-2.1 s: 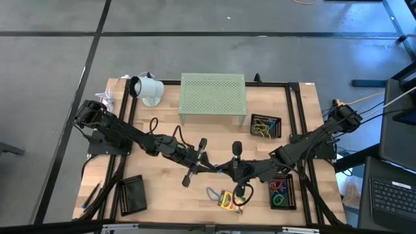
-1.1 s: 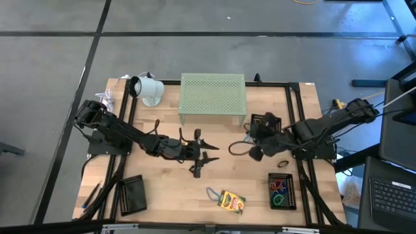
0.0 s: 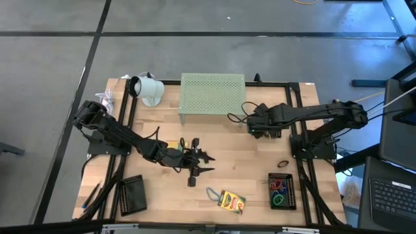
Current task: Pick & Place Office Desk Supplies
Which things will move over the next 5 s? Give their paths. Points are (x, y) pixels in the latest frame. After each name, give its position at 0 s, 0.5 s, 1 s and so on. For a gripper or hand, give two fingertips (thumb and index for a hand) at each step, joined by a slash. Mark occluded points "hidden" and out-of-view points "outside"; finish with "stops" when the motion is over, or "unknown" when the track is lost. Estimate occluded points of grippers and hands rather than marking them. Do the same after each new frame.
light blue rubber band: (213, 194) (213, 194) (213, 194) (213, 194) (213, 194) (213, 194) (213, 194) (215, 192) (216, 181) (219, 165) (222, 159)
robot's left gripper: (215, 160)/(214, 168) (214, 161)/(214, 169) (211, 163)/(210, 171) (209, 167)/(208, 174) (208, 179)/(204, 185) (210, 187)/(205, 195) (212, 186)/(208, 194) (209, 190)/(209, 191) (213, 184)/(213, 184) (216, 164)/(216, 164) (217, 161)/(217, 162)
robot's right gripper: (266, 120)/(267, 119) (264, 122)/(269, 117) (263, 125)/(270, 117) (262, 122)/(270, 114) (249, 131)/(257, 124) (241, 136)/(248, 129) (240, 137)/(247, 130) (240, 140)/(247, 132) (234, 144)/(240, 136) (226, 164)/(227, 153) (222, 168)/(220, 155)

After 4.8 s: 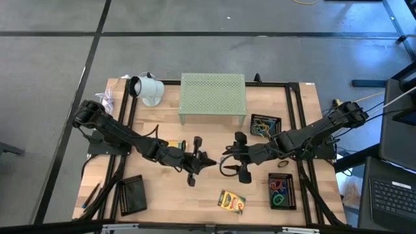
robot's left gripper: (216, 163)/(216, 163) (220, 156)/(220, 156) (220, 155)/(220, 155) (217, 141)/(218, 148) (210, 134)/(213, 143) (209, 137)/(212, 146) (208, 143)/(211, 152) (202, 164)/(200, 172) (197, 166)/(195, 173) (197, 167)/(195, 170) (201, 162)/(201, 162)
robot's right gripper: (224, 167)/(223, 155) (221, 165)/(220, 153) (221, 159)/(221, 158) (221, 150)/(221, 150) (257, 125)/(258, 125) (268, 126)/(269, 126) (264, 128)/(270, 124) (262, 129)/(270, 123) (259, 129)/(266, 124) (258, 131)/(266, 126) (254, 130)/(262, 125)

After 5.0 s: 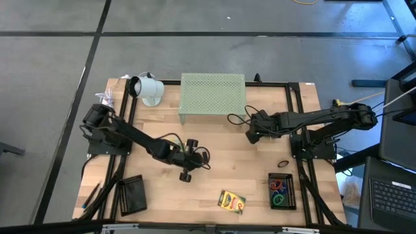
thin black hair tie: hidden (208, 155) (213, 153) (216, 154) (219, 155) (222, 155) (223, 149) (225, 143) (233, 141) hidden hidden
robot's left gripper: (201, 162)/(201, 162) (206, 157)/(206, 157) (211, 154)/(211, 154) (210, 161)/(210, 161) (217, 161)/(217, 161) (221, 159)/(221, 159) (221, 159)/(220, 160) (221, 146)/(221, 156) (217, 135)/(219, 144) (216, 142)/(217, 151) (212, 152)/(212, 160)
robot's right gripper: (254, 130)/(262, 125) (240, 141)/(246, 135) (224, 158)/(223, 148) (219, 162)/(218, 148) (219, 166)/(217, 153) (219, 165)/(217, 154) (218, 160)/(218, 159) (219, 149)/(219, 148) (245, 141)/(245, 141) (260, 124)/(261, 124) (260, 125)/(262, 124)

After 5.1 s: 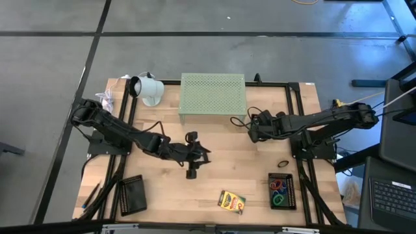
thin black hair tie: hidden hidden hidden hidden hidden (216, 154) (218, 159) (220, 163) (222, 158) (224, 157) (223, 154)
human hand: outside outside outside outside outside outside outside outside outside (405, 9)/(401, 17) (363, 1)/(359, 4)
robot's left gripper: (210, 153)/(210, 161) (207, 155)/(207, 163) (199, 152)/(199, 162) (198, 153)/(199, 160) (200, 155)/(200, 155) (215, 154)/(215, 154) (217, 160)/(217, 160) (217, 164)/(217, 164) (220, 160)/(220, 160) (221, 156)/(221, 156) (221, 156)/(221, 159)
robot's right gripper: (259, 125)/(263, 123) (256, 125)/(265, 120) (256, 128)/(265, 122) (254, 130)/(263, 125) (255, 130)/(262, 125) (247, 136)/(252, 132) (227, 151)/(228, 143) (226, 165)/(224, 155) (223, 165)/(221, 154) (221, 158)/(221, 154) (221, 156)/(221, 156)

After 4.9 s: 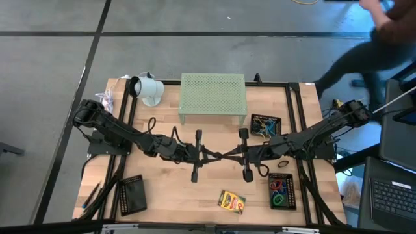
thin black hair tie: (224, 157) (223, 142) hidden hidden hidden hidden hidden hidden hidden hidden hidden
thick black hair tie: (205, 157) (205, 157) (205, 157) (205, 157) (205, 157) (205, 157) (205, 157) hidden (207, 157) (214, 158) (224, 156)
robot's left gripper: (221, 156)/(221, 158) (214, 134)/(217, 143) (207, 129)/(212, 137) (207, 129)/(212, 137) (208, 136)/(212, 144) (208, 150)/(209, 159) (206, 163)/(202, 172) (206, 154)/(204, 162) (206, 156)/(206, 158) (213, 158)/(213, 159) (222, 155)/(222, 155)
robot's right gripper: (221, 156)/(221, 156) (226, 145)/(226, 144) (255, 131)/(255, 131) (265, 123)/(266, 122) (264, 121)/(268, 120) (259, 123)/(268, 119) (258, 124)/(267, 120) (256, 124)/(265, 120) stops

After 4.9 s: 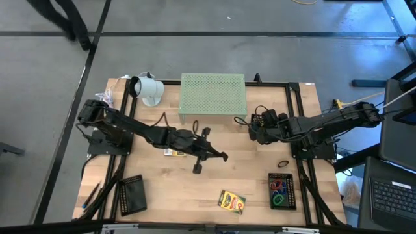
thick black hair tie: (224, 157) (223, 151) (222, 147) (223, 149) (224, 150) (225, 150) (236, 136) hidden hidden hidden hidden
human hand: outside (42, 13)/(48, 20) (42, 52)/(49, 58) outside outside outside outside outside outside outside outside
robot's left gripper: (221, 156)/(221, 156) (220, 151)/(220, 151) (219, 147)/(219, 147) (220, 150)/(220, 150) (221, 150)/(221, 150) (221, 149)/(221, 150) (220, 143)/(220, 150) (217, 141)/(218, 148) (216, 142)/(217, 149) (198, 151)/(199, 158) (192, 149)/(194, 158)
robot's right gripper: (254, 123)/(263, 120) (242, 126)/(250, 120) (229, 155)/(230, 144) (226, 156)/(226, 143) (223, 156)/(224, 144) (224, 150)/(224, 149) (228, 139)/(228, 138) (257, 123)/(257, 123) (268, 121)/(269, 121) (265, 122)/(272, 119) (263, 122)/(271, 118)

